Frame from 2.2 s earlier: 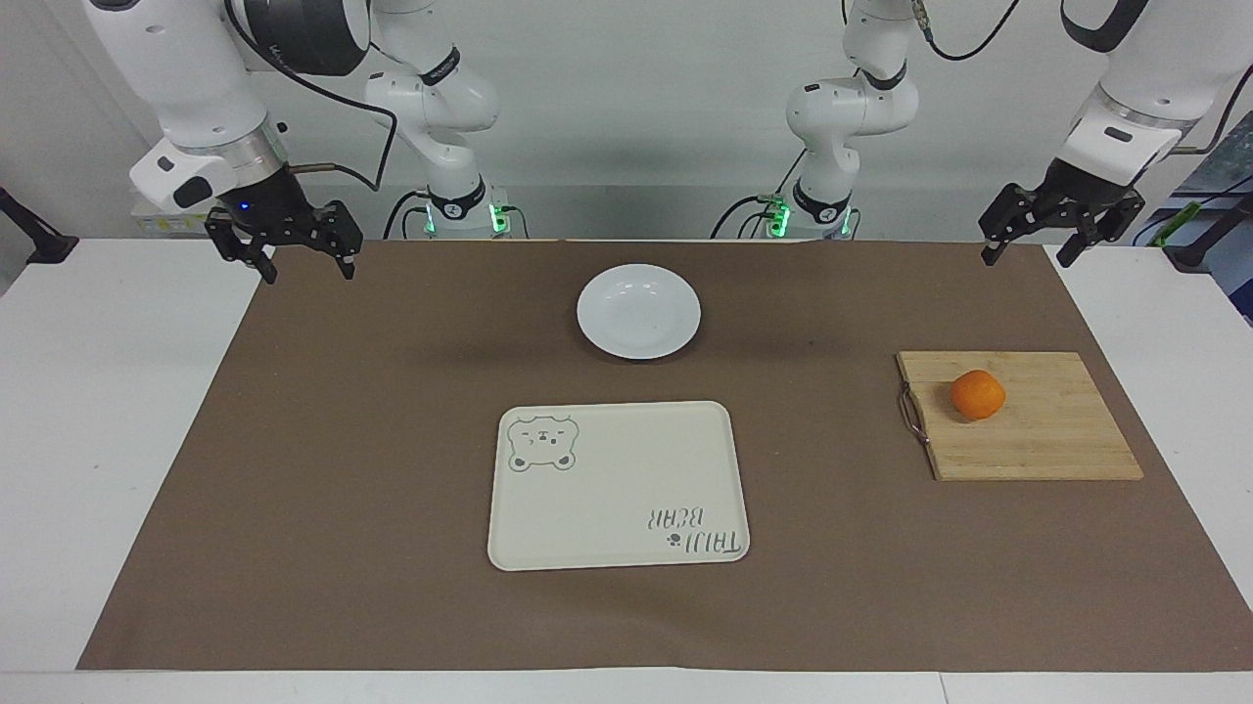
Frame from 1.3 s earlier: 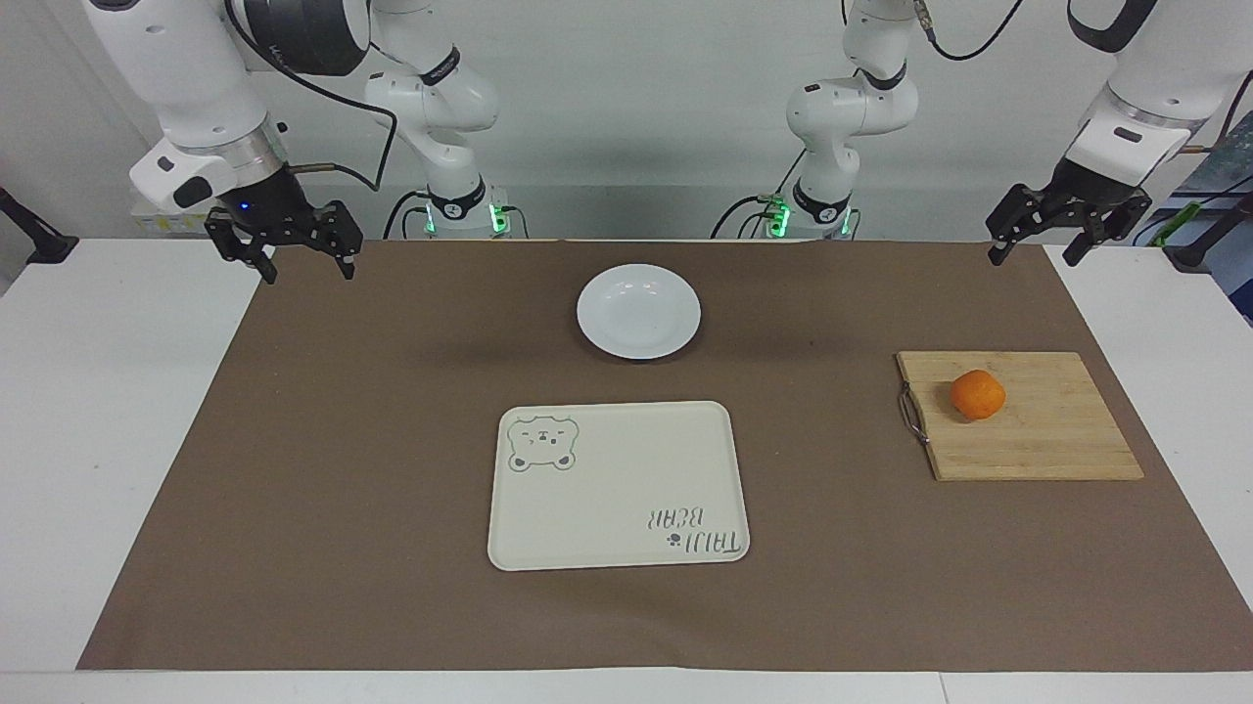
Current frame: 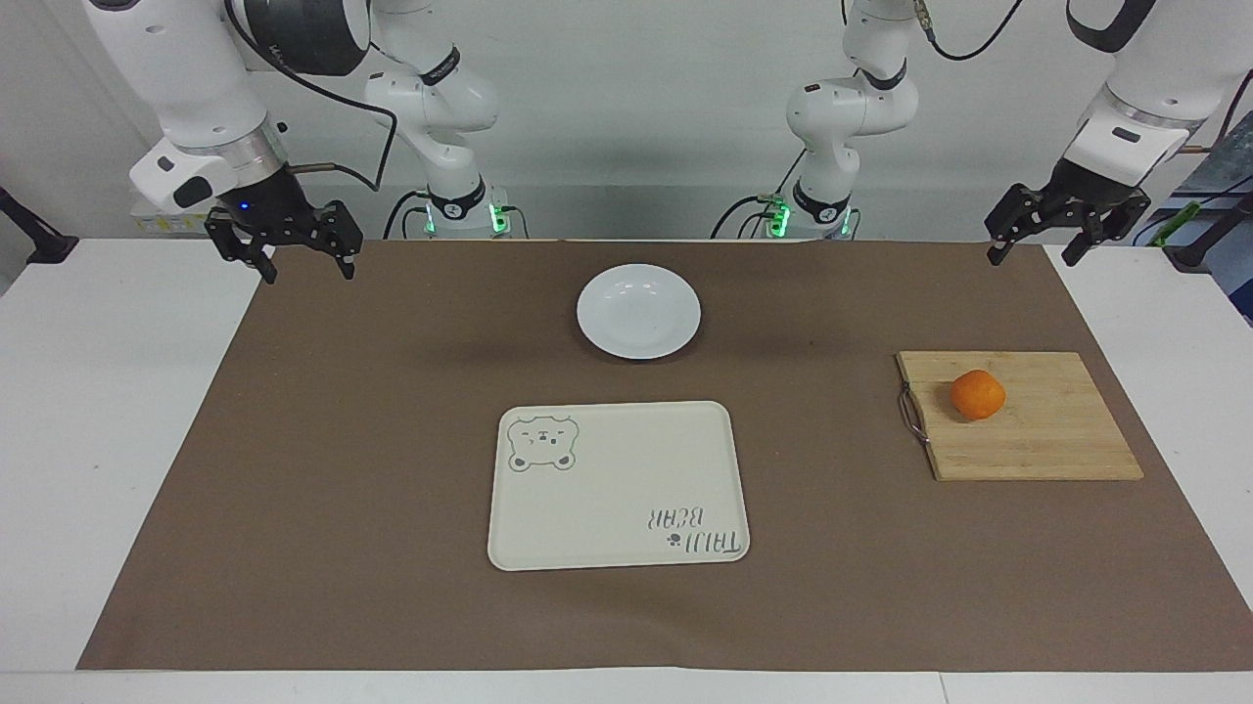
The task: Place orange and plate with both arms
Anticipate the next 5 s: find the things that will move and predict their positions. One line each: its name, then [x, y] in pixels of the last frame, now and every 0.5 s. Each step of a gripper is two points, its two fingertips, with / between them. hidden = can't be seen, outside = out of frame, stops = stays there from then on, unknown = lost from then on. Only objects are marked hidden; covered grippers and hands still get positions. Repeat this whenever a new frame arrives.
orange: [977, 395] [977, 395] [977, 395] [977, 395] [977, 395] [977, 395] [978, 396] [979, 397] [967, 392] [885, 374] [761, 342]
robot's left gripper: [999, 259]/[1069, 259] [1000, 260]/[1070, 260] [1013, 289]/[1085, 291] [1013, 354]/[1082, 362] [994, 361]/[1060, 372] [979, 398]/[1037, 407] [967, 395]/[1023, 402] [959, 402]/[1006, 407] [961, 403]/[1011, 410] [861, 373]/[913, 384] [736, 347]/[784, 356]

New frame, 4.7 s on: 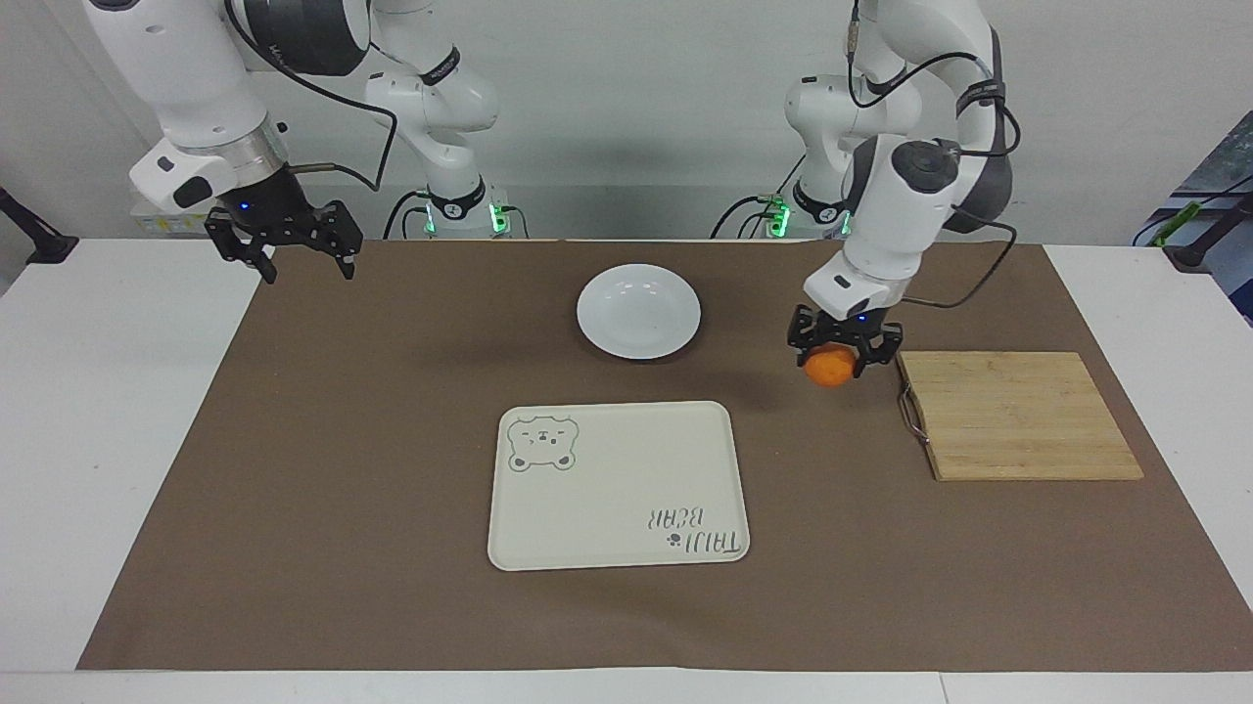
orange: [830, 364] [717, 328] [654, 307] [635, 297] [634, 288] stops
robot's left gripper: [807, 366]/[857, 375] [684, 323]/[729, 332] [619, 299]/[659, 308] [607, 304]/[654, 313] [656, 321]/[710, 328] [807, 326]/[873, 336] [922, 271]/[995, 279] [964, 218]/[1040, 227] stops
robot's right gripper: [275, 277]/[347, 273] [275, 277]/[347, 273] [275, 277]/[347, 273] [275, 277]/[347, 273] [275, 277]/[347, 273] [299, 280]/[369, 274] [420, 304]/[478, 288] [511, 313]/[559, 294] [530, 324]/[573, 306] [560, 338]/[601, 321] [587, 338]/[615, 324]

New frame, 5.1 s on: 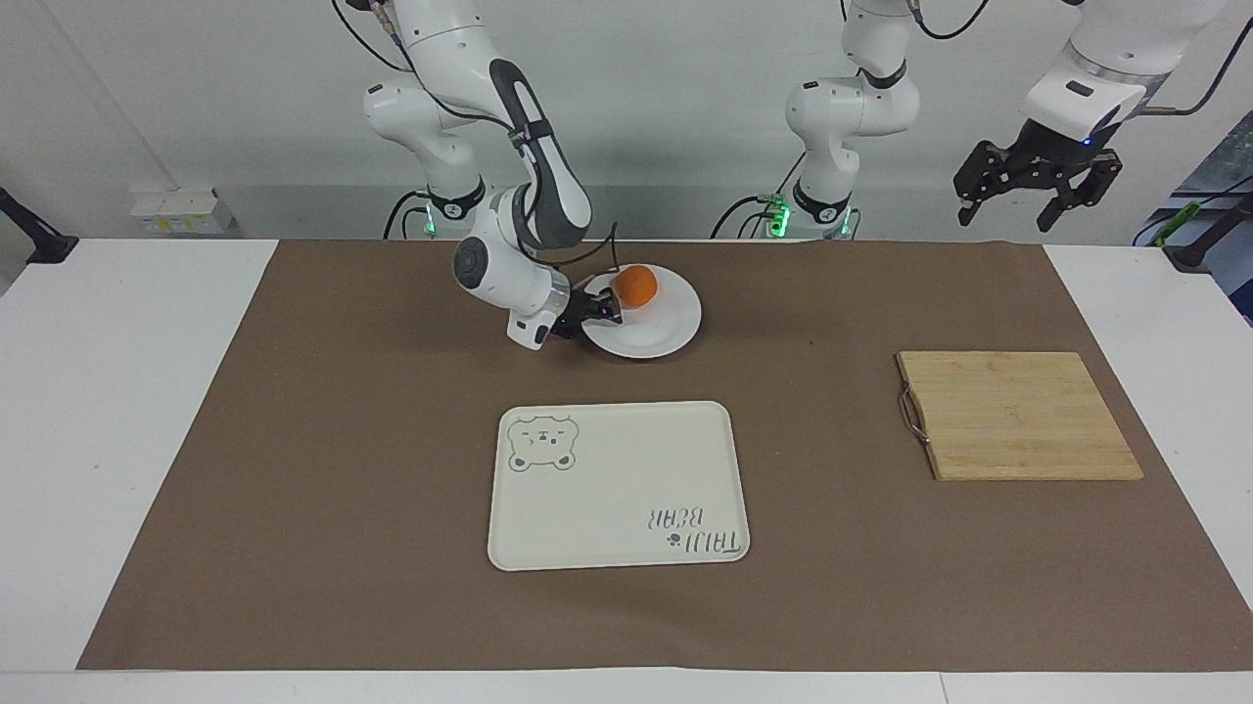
orange: [634, 286] [659, 286] [665, 305] [658, 324] [621, 358] [616, 392] [609, 426] [607, 436] stops
white plate: [640, 311] [649, 306] [642, 312] [653, 320] [648, 354] [639, 404] [630, 454] stops
robot's right gripper: [599, 330]/[619, 320] [608, 318]/[613, 315] [600, 321]/[604, 319] [612, 324]/[615, 322] [605, 358]/[609, 356] [591, 406]/[595, 405] [586, 449]/[589, 447] [574, 460]/[583, 457] [514, 461]/[555, 448] [419, 449]/[476, 435] [311, 395]/[379, 385]

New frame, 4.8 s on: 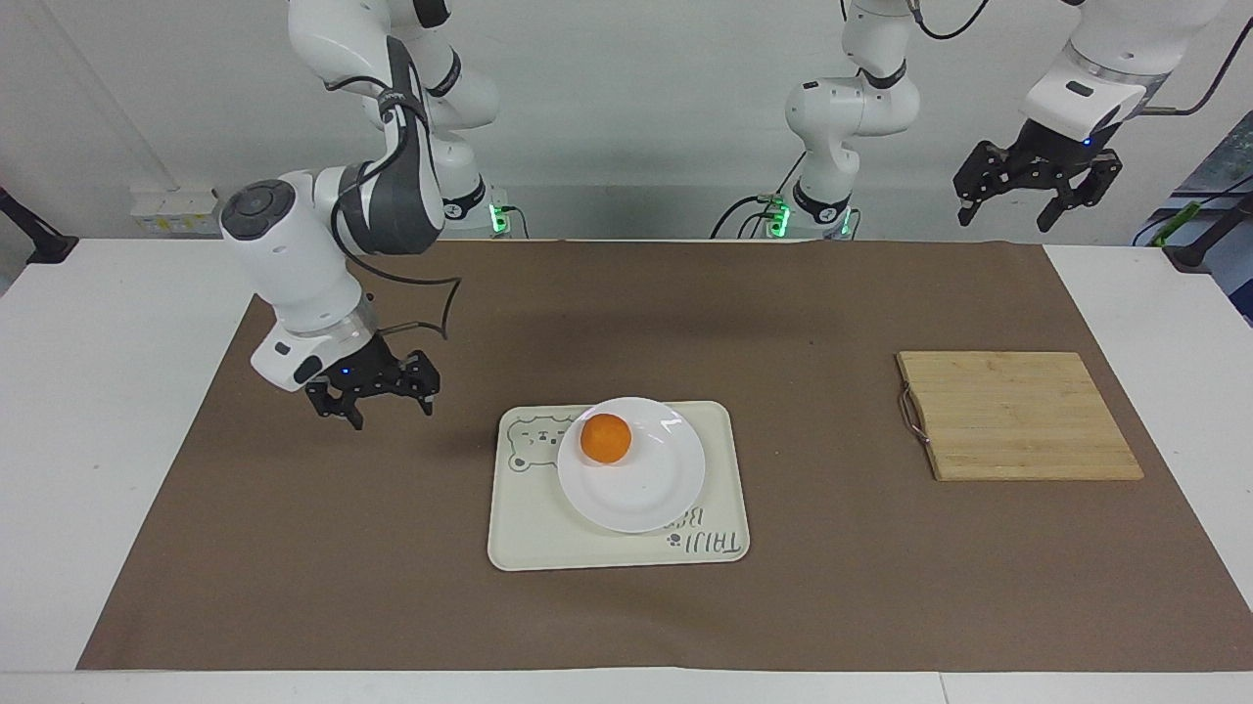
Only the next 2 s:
robot's right gripper: [361, 423]/[425, 410] [276, 350]/[346, 342] [275, 282]/[347, 276] stops

